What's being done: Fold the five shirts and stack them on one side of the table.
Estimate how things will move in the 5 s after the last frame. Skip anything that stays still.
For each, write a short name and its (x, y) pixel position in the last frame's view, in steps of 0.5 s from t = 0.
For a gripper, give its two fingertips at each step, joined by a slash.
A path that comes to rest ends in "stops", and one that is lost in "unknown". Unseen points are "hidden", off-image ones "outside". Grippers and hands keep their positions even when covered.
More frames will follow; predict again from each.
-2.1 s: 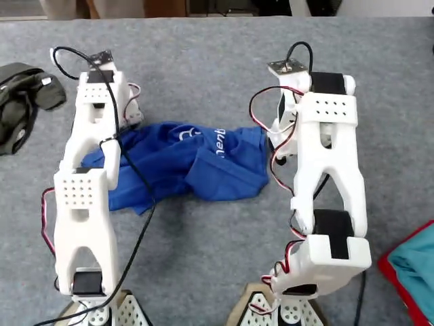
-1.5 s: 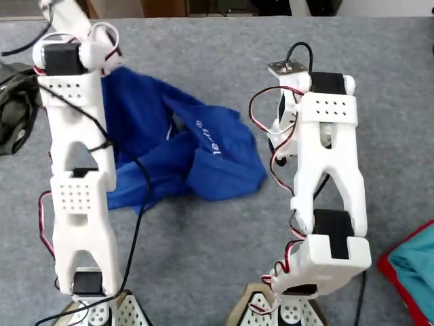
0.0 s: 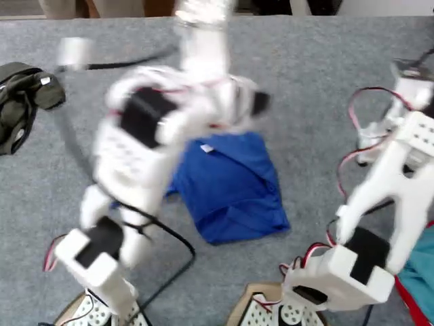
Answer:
blue printed T-shirt: (209, 179) (208, 178) (208, 178) (207, 177) (197, 173) (184, 162) (240, 132) (286, 140) (295, 148) (305, 156) (309, 160)
left gripper: (234, 109)/(267, 102) outside outside outside outside outside outside (42, 182)/(55, 177) (110, 164)/(129, 161) (178, 146)/(203, 144) (200, 138)/(227, 137)
right gripper: (361, 165)/(383, 162) (293, 165)/(313, 159) (224, 165)/(242, 156) (155, 164)/(172, 153) (154, 149)/(164, 143) (159, 107)/(165, 105) (287, 90)/(293, 90) (359, 136)/(367, 137) (346, 124)/(358, 126) (332, 111)/(350, 114) (324, 109)/(341, 112)

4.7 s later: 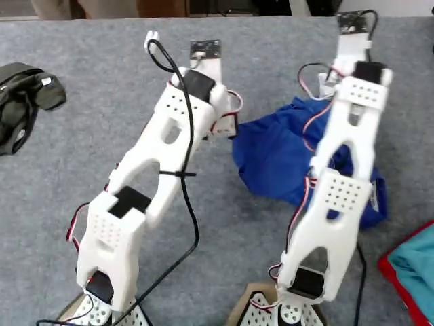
blue printed T-shirt: (309, 160) (309, 160) (309, 160) (314, 146) (325, 131) (298, 132) (254, 140) (265, 141) (267, 147) (270, 153) (271, 157)
left gripper: (205, 139)/(233, 138) (196, 138)/(223, 136) (186, 137)/(214, 134) (186, 141)/(212, 139) (182, 141)/(207, 139) (130, 125)/(153, 119) (67, 118)/(89, 110) (95, 143)/(119, 140) (141, 160)/(167, 163) (188, 177)/(214, 186) (217, 189)/(241, 201)
right gripper: (326, 107)/(347, 110) (322, 110)/(337, 113) (319, 114)/(328, 115) (349, 72)/(355, 73) (383, 25)/(390, 26) (350, 3)/(360, 4) (291, 1)/(303, 1) (330, 3)/(337, 2) (343, 30)/(349, 29) (356, 56)/(362, 56) (363, 72)/(369, 72)

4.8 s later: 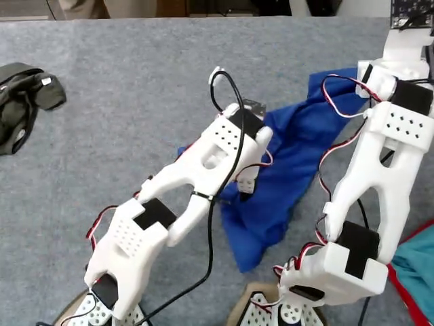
blue printed T-shirt: (271, 157) (271, 157) (271, 157) (272, 156) (272, 155) (276, 137) (237, 96) (210, 113) (213, 118) (219, 99) (225, 81)
left gripper: (216, 187)/(243, 200) (218, 191)/(239, 203) (220, 191)/(235, 201) (217, 177)/(227, 183) (214, 162)/(220, 164) (190, 81)/(195, 83) (67, 51)/(71, 54) outside outside outside (0, 62)/(3, 67)
right gripper: (363, 72)/(369, 73) (363, 71)/(369, 72) (363, 71)/(369, 71) (363, 71)/(369, 71) (363, 71)/(369, 71) (380, 45)/(387, 46) outside outside outside outside outside

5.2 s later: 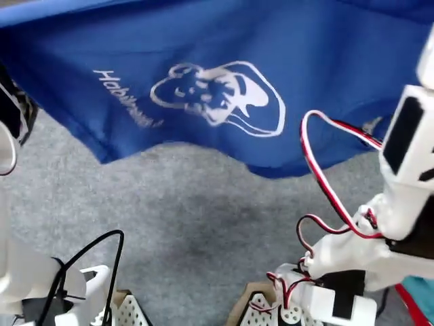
blue printed T-shirt: (227, 73) (211, 96) (196, 79) (190, 79) (190, 80) (190, 80) (192, 87) (197, 102) (202, 117) (204, 126) (207, 108)
left gripper: (0, 62)/(3, 67) (0, 58)/(4, 61) (12, 39)/(18, 41) (46, 44)/(52, 46) (51, 47)/(57, 48) (56, 50)/(62, 51) (62, 59)/(68, 59) (71, 78)/(77, 77) (81, 96)/(87, 95) (73, 111)/(79, 109) (85, 77)/(91, 76)
right gripper: outside outside (355, 0)/(362, 0) (322, 0)/(328, 0) (313, 1)/(319, 1) (304, 2)/(310, 2) (301, 15)/(307, 15) (304, 46)/(310, 45) (308, 77)/(313, 76) (309, 99)/(315, 98) (310, 45)/(315, 44)

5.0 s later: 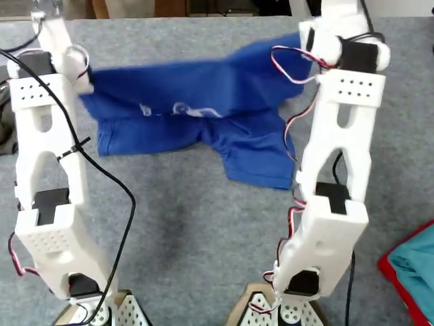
blue printed T-shirt: (207, 108) (199, 90) (197, 86) (202, 97) (207, 109) (208, 115) (207, 118) stops
left gripper: (85, 77)/(91, 76) (90, 33)/(96, 33) (91, 24)/(97, 24) (102, 68)/(109, 67) (114, 111)/(120, 111) (115, 131)/(121, 130) (108, 133)/(114, 133) (101, 136)/(107, 135) (99, 144)/(110, 143) (94, 138)/(112, 137) (87, 135)/(108, 132)
right gripper: (310, 45)/(315, 44) (291, 5)/(297, 4) (282, 7)/(288, 6) (282, 43)/(288, 42) (282, 79)/(288, 77) (282, 104)/(288, 102) (282, 122)/(288, 120) (282, 140)/(288, 137) (282, 150)/(292, 144) (276, 146)/(291, 135) (260, 150)/(277, 138)

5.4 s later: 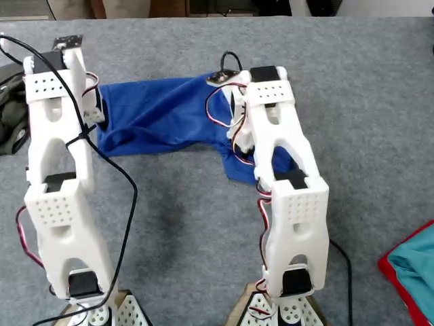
left gripper: (81, 133)/(104, 130) (78, 139)/(102, 137) (78, 139)/(102, 137) (78, 139)/(102, 137) (78, 139)/(102, 137) (79, 142)/(103, 140) (79, 145)/(104, 143) (74, 149)/(98, 146) (66, 153)/(89, 149) stops
right gripper: (246, 156)/(264, 143) (252, 142)/(269, 130) (251, 149)/(269, 137) (250, 143)/(266, 132) (250, 143)/(262, 135) (247, 142)/(256, 136) (243, 142)/(250, 136) (244, 142)/(251, 137) (250, 143)/(256, 138) (244, 152)/(258, 142) (241, 158)/(257, 146)

